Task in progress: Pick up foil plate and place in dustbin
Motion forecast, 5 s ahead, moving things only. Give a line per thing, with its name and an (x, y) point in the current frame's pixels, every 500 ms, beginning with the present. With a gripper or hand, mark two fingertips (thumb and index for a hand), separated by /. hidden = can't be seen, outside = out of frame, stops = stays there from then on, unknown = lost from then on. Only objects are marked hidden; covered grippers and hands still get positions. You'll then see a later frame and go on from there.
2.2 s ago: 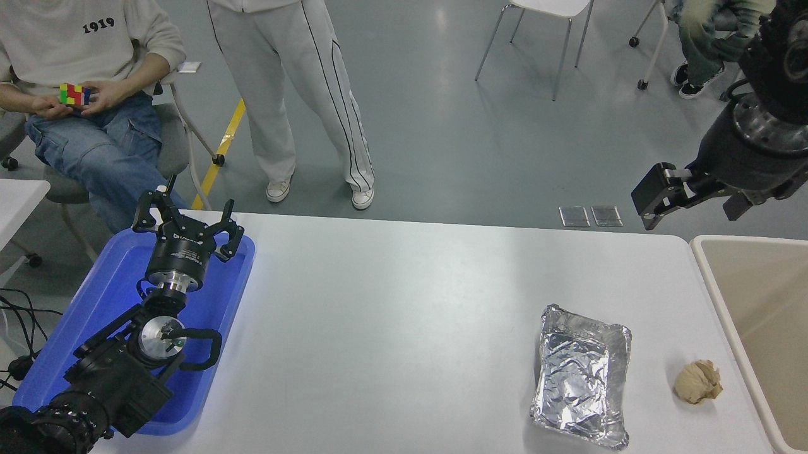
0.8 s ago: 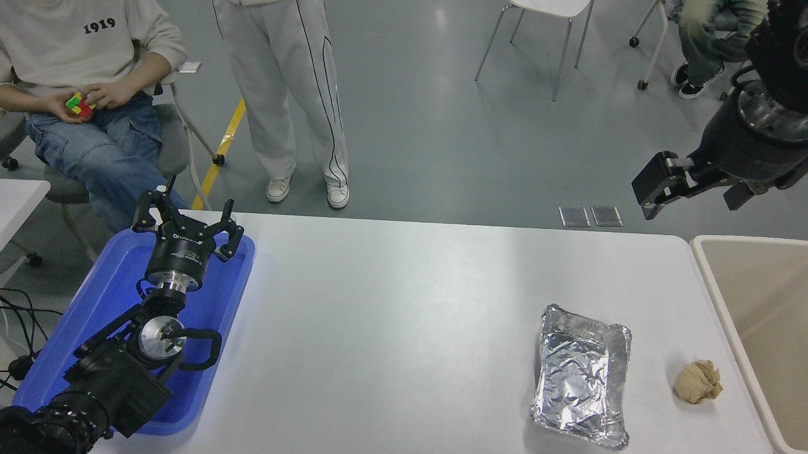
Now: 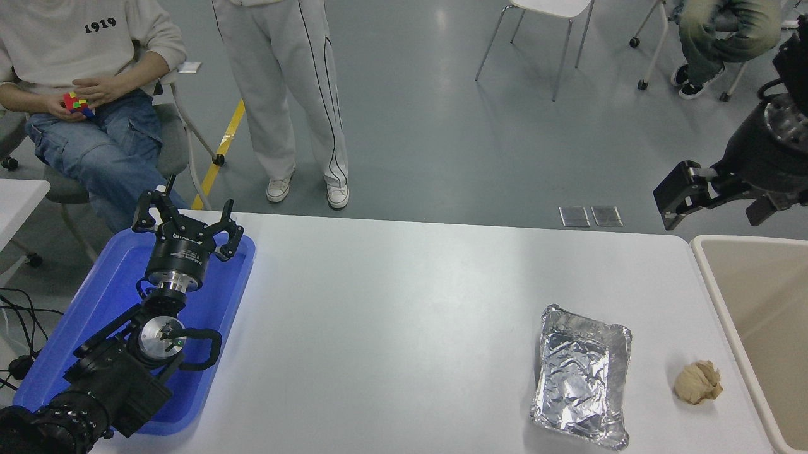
aluminium foil plate: (581, 376) (581, 376) (581, 376) (581, 376) (581, 376) (581, 376) (581, 376) (579, 380) (581, 377) (594, 347) (612, 302)
right hand: (74, 82)/(78, 95) (89, 89)/(93, 104) (87, 90)/(96, 108) (86, 92)/(95, 112) (90, 91)/(90, 111) (89, 89)/(89, 110) (85, 87)/(92, 110) (88, 85)/(86, 105) (87, 83)/(82, 101) (87, 83)/(84, 105) (91, 86)/(85, 108)
robot's right gripper: (671, 220)/(751, 216) (673, 264)/(747, 270) (644, 303)/(706, 312) (619, 345)/(673, 358) (606, 366)/(657, 385) (593, 372)/(642, 385) (599, 381)/(623, 389) (614, 401)/(614, 401) (612, 409)/(612, 409) (629, 374)/(629, 374) (651, 329)/(651, 329)

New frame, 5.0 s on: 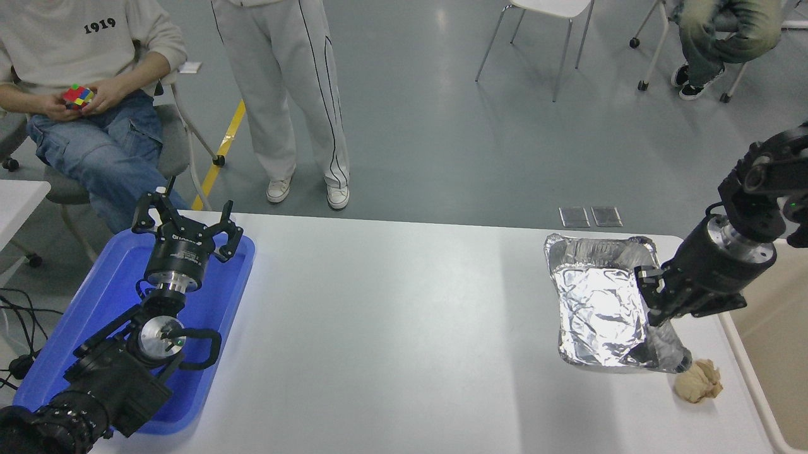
aluminium foil plate: (611, 303) (630, 260) (644, 220) (695, 223) (767, 240) (794, 266) (800, 288) (802, 321) (790, 357) (771, 397) hidden
right hand: (91, 86)/(85, 108) (87, 87)/(88, 108) (86, 89)/(98, 107) (89, 85)/(95, 106) (84, 83)/(86, 101) (88, 85)/(82, 101) (92, 88)/(87, 110) (82, 78)/(80, 92) (80, 76)/(78, 94) (88, 86)/(85, 110) (88, 88)/(91, 109)
robot's right gripper: (651, 330)/(651, 330) (681, 262)/(681, 262) (692, 235)/(692, 235) (729, 239)/(729, 239) outside outside outside outside outside outside outside

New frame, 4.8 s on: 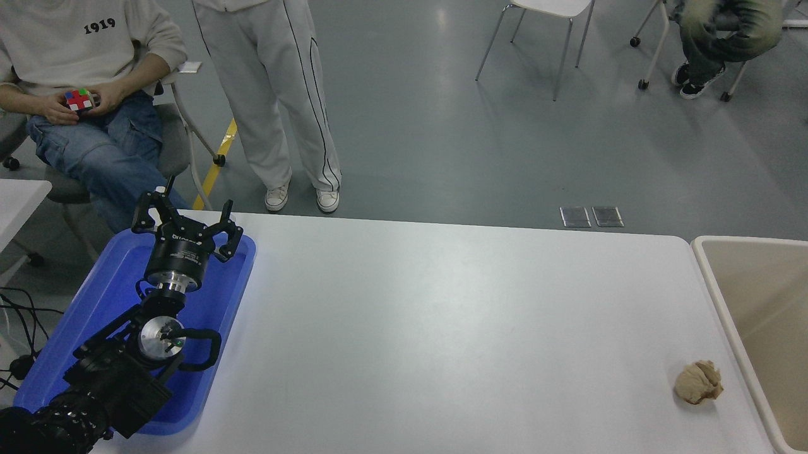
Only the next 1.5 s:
robot's right gripper: outside outside (767, 292)/outside (746, 289)/outside

